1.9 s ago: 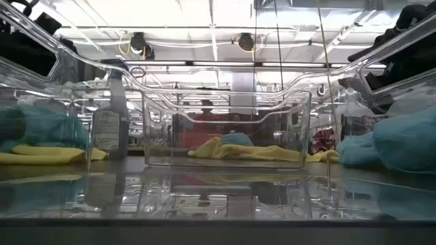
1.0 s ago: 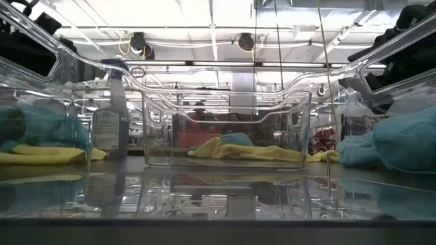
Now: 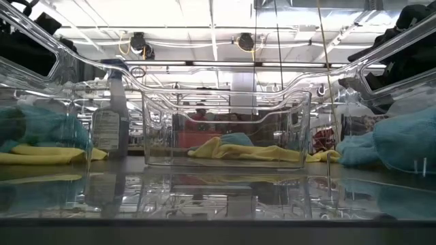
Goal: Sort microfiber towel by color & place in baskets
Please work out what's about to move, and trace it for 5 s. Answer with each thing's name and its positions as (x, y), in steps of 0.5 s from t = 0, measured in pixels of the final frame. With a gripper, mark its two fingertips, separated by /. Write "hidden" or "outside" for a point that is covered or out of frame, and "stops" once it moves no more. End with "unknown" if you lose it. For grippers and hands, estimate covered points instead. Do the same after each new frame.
left gripper: (76, 49)/(74, 84) (76, 49)/(74, 84) (76, 49)/(74, 84) (76, 49)/(74, 84) (76, 49)/(74, 84) (76, 49)/(74, 84) (76, 49)/(74, 84) (76, 49)/(75, 84) (76, 50)/(76, 83) (90, 51)/(84, 76) (107, 52)/(93, 67)

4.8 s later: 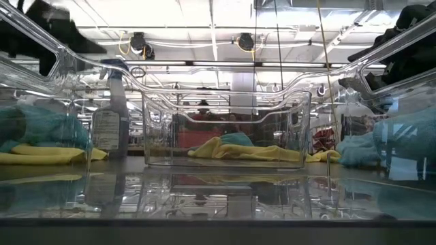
left gripper: (107, 52)/(93, 67) outside outside outside outside (217, 51)/(203, 54) (227, 88)/(214, 89) (239, 121)/(228, 117) (211, 104)/(202, 101) (183, 86)/(176, 86) (136, 74)/(131, 75)

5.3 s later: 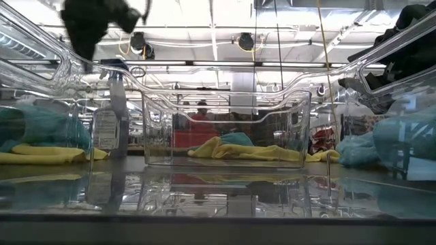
teal fluffy towel: (42, 128) (42, 128) (42, 130) (80, 82) (141, 10) (175, 3) (173, 57) (162, 115) stops
left gripper: (91, 72)/(87, 73) (46, 121)/(35, 121) (40, 131)/(34, 131) (79, 45)/(74, 45) outside outside outside (172, 41)/(163, 44) outside outside outside

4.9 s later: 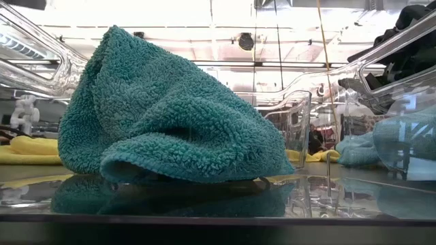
yellow microfiber towel: hidden hidden hidden (2, 37) (71, 64) (162, 37) (214, 62) (226, 95) (238, 128) (235, 132) (233, 136)
left gripper: outside outside outside outside outside outside outside outside (243, 103)/(235, 106) (236, 108)/(229, 110) (230, 111)/(223, 112)

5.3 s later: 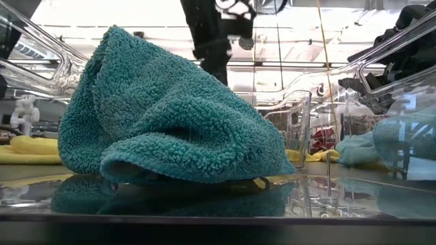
left gripper: (228, 112)/(219, 113) (227, 114)/(218, 115) (225, 115)/(217, 116) (225, 114)/(217, 115) (224, 121)/(217, 123) (224, 120)/(218, 121) (229, 79)/(225, 80) (167, 23)/(164, 23) outside outside outside

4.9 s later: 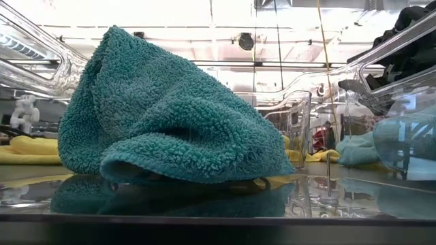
teal fluffy towel: (163, 117) (163, 117) (163, 117) (163, 117) (163, 117) (162, 120) (158, 126) (155, 132) (153, 136) stops
light blue microfiber towel: hidden hidden hidden hidden hidden (144, 32) (178, 57) (211, 82) (228, 98) (228, 110) (228, 110)
left gripper: outside outside outside outside outside outside outside (251, 44)/(240, 44) (247, 60)/(236, 60) (243, 77)/(232, 77) (245, 82)/(234, 82)

